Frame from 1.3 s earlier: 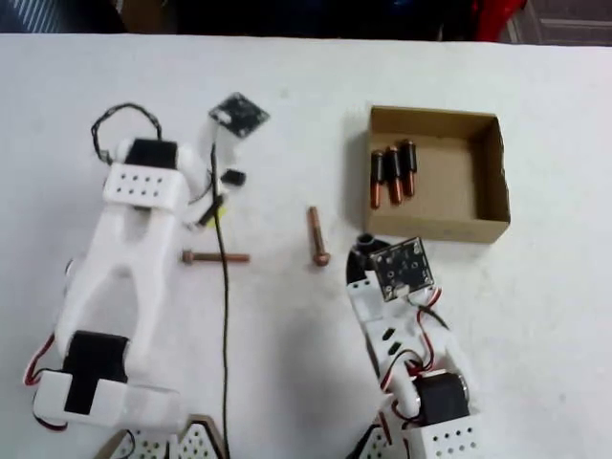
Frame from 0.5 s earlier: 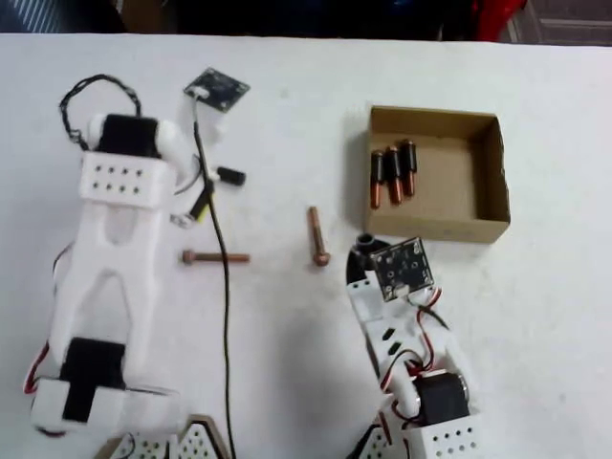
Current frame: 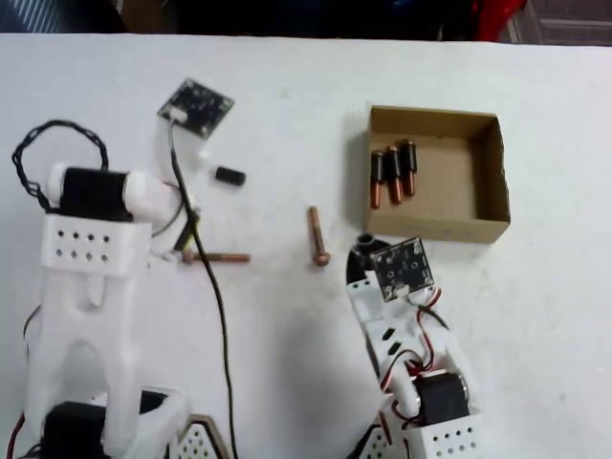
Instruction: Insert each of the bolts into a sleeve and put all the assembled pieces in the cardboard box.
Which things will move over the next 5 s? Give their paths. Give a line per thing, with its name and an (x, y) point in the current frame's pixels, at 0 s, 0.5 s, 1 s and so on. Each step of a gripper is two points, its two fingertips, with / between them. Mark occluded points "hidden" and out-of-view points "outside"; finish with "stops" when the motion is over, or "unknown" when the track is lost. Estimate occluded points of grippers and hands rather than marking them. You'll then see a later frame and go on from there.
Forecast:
copper bolt: (216, 257) (216, 257) (216, 257) (216, 257) (216, 257) (216, 257) (216, 256) (217, 254) (214, 251) (209, 246) (206, 246)
left gripper: (172, 229)/(185, 238) (179, 234)/(197, 244) (187, 239)/(208, 250) (194, 244)/(219, 256) (196, 245)/(221, 257) (198, 246)/(222, 257) (199, 247)/(223, 255) (200, 249)/(224, 252) (201, 248)/(223, 246) (200, 246)/(223, 239) (199, 247)/(220, 237)

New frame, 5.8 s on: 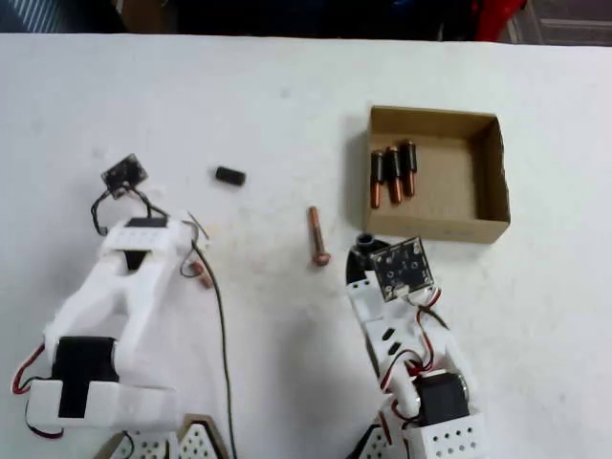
copper bolt: (190, 259) (183, 257) (184, 252) (214, 231) (239, 212) (257, 199) (275, 188) (292, 177) (287, 182) (286, 185) (288, 188)
black sleeve: (365, 247) (365, 247) (363, 247) (339, 255) (320, 248) (312, 245) (305, 244) (299, 242) stops
left gripper: (185, 254)/(196, 251) (178, 250)/(190, 250) (179, 242)/(192, 244) (212, 216)/(225, 220) (243, 194)/(255, 200) (259, 185)/(272, 191) (271, 180)/(286, 186) (284, 175)/(300, 180) (280, 180)/(297, 184) (279, 183)/(297, 187) (281, 186)/(298, 190)
right gripper: (354, 249)/(375, 241) (354, 249)/(375, 241) (351, 251)/(373, 242) (327, 259)/(347, 247) (308, 250)/(327, 237) (299, 246)/(319, 234) (294, 244)/(313, 232) (288, 242)/(307, 229) stops

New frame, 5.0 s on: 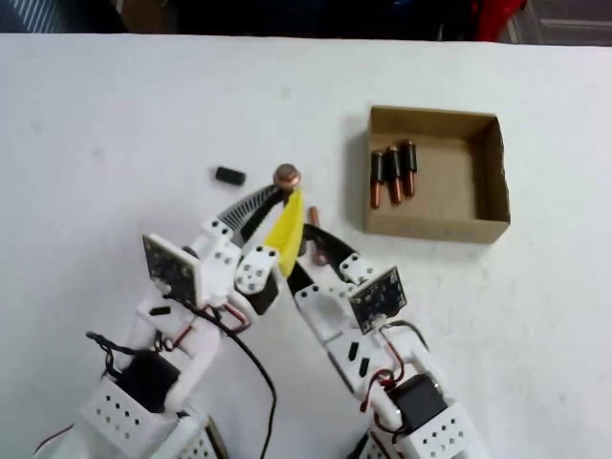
copper bolt: (288, 188) (290, 192) (294, 203) (300, 218) (305, 225) (310, 228) (330, 233) (357, 238) (387, 223) (425, 187) (429, 169)
black sleeve: (297, 241) (298, 241) (301, 238) (302, 233) (305, 235) (310, 235) (330, 237) (357, 241) (386, 219) (419, 187) hidden
left gripper: (281, 186)/(298, 190) (284, 190)/(302, 193) (288, 200)/(305, 204) (291, 207)/(323, 220) (274, 191)/(319, 209) (237, 172)/(271, 184) (180, 178)/(186, 179) (149, 205)/(154, 206) (160, 221)/(166, 222) (174, 246)/(182, 246) (180, 260)/(187, 260)
right gripper: (288, 239)/(306, 228) (289, 239)/(308, 228) (291, 238)/(311, 228) (292, 237)/(313, 225) (294, 235)/(316, 225) (299, 233)/(321, 224) (318, 232)/(341, 224) (344, 234)/(368, 227) (373, 216)/(396, 209) (413, 177)/(435, 174) (419, 160)/(439, 159)

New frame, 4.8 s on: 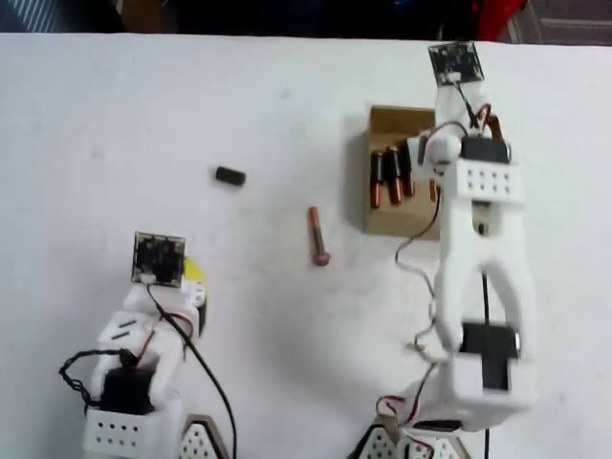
left gripper: (179, 257)/(186, 257) (181, 263)/(188, 263) (181, 263)/(188, 263) (179, 266)/(187, 266) (166, 272)/(174, 272) (150, 277)/(157, 277) (142, 282)/(149, 282) (130, 285)/(138, 284) stops
right gripper: (420, 161)/(441, 159) (418, 160)/(437, 159) (417, 161)/(440, 160) (407, 138)/(431, 135) (351, 135)/(374, 126) (278, 151)/(299, 135) (238, 173)/(254, 151) (228, 185)/(241, 161) (228, 186)/(237, 166) (230, 184)/(238, 168) (234, 182)/(241, 167)

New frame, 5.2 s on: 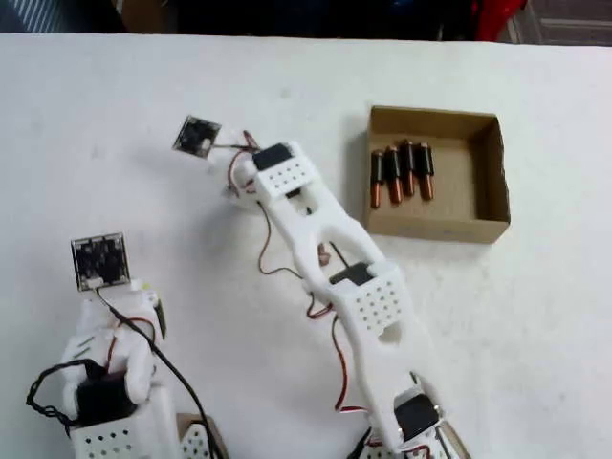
black sleeve: hidden (246, 163) hidden hidden hidden hidden hidden hidden hidden hidden (294, 279)
right gripper: (235, 182)/(243, 166) (245, 171)/(253, 155) (291, 197)/(301, 179) (326, 251)/(338, 233) (341, 286)/(355, 271) (340, 293)/(355, 280) (336, 300)/(350, 287) (337, 301)/(352, 289) (342, 278)/(357, 266) (314, 280)/(328, 267) (291, 287)/(303, 274)

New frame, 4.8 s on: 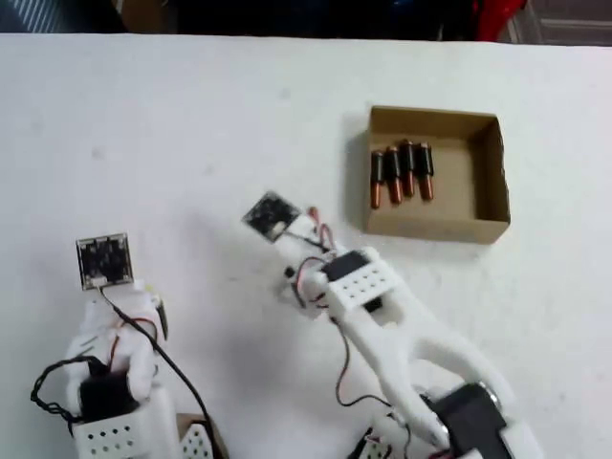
black sleeve: (295, 277) (292, 281) hidden hidden hidden hidden (307, 250) hidden (354, 252) (371, 251) (384, 251)
left gripper: (133, 281)/(141, 280) (133, 281)/(141, 280) (133, 281)/(141, 280) (133, 281)/(141, 280) (133, 281)/(141, 280) (136, 280)/(144, 280) (148, 279)/(156, 280) (161, 278)/(169, 279) (157, 267)/(165, 268) (142, 236)/(150, 237) (171, 224)/(179, 227)
right gripper: (293, 286)/(305, 273) (288, 289)/(299, 275) (287, 289)/(299, 273) (286, 287)/(298, 272) (290, 282)/(301, 269) (296, 271)/(309, 257) (317, 260)/(332, 247) (339, 260)/(357, 247) (343, 259)/(364, 247) (358, 254)/(381, 246) (371, 251)/(396, 247)

